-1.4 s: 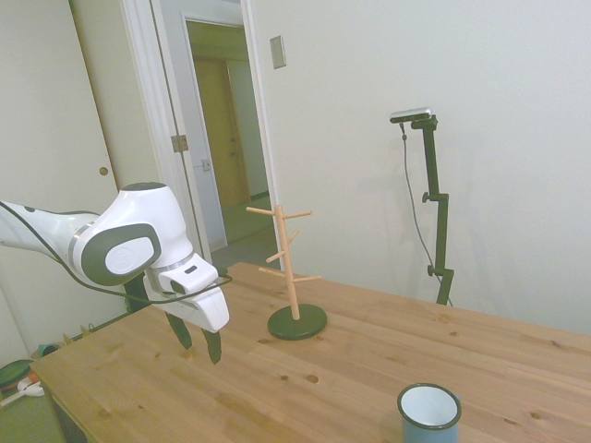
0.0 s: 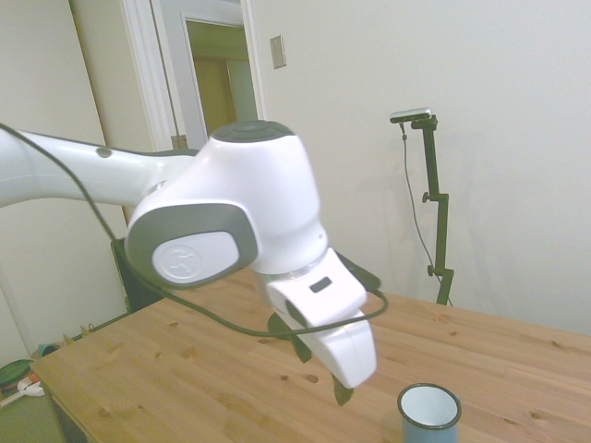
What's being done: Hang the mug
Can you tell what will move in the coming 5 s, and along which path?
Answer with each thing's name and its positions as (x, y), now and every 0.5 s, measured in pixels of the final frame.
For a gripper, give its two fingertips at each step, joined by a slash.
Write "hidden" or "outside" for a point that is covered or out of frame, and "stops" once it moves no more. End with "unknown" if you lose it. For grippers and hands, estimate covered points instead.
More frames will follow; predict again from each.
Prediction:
blue enamel mug: (430, 423) (430, 423) (430, 423) (430, 423) (430, 423) (430, 423) (430, 423) (427, 415) (421, 402) (416, 389) (362, 315)
gripper: (343, 396)/(308, 358) (422, 413)/(382, 367) (461, 437)/(418, 387) outside/(435, 397) outside/(428, 405) outside/(428, 415) outside/(431, 422) outside/(435, 429) (443, 431)/(442, 430) (435, 401)/(435, 401) (383, 317)/(383, 317)

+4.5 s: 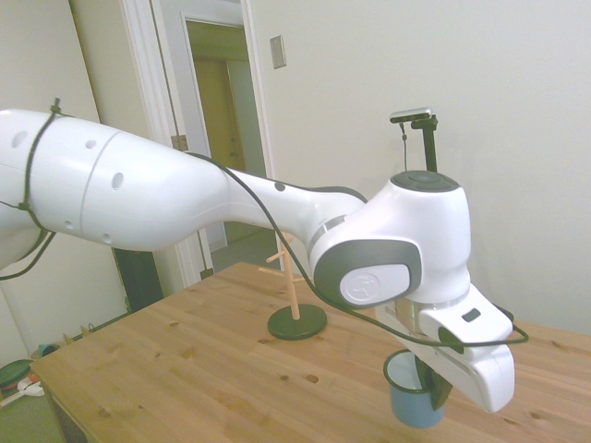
blue enamel mug: (416, 389) (362, 315) (329, 251) (332, 218) (331, 217) (317, 218) (307, 217) (307, 221) (298, 224) (294, 227) (291, 228)
gripper: (435, 401)/(435, 401) (383, 317)/(383, 317) (341, 246)/(341, 246) (354, 216)/(354, 216) (354, 218)/(354, 218) (332, 215)/(332, 215) (323, 212)/(323, 212) (323, 215)/(323, 215) (314, 218)/(314, 218) (307, 221)/(306, 221) (304, 223)/(304, 223)

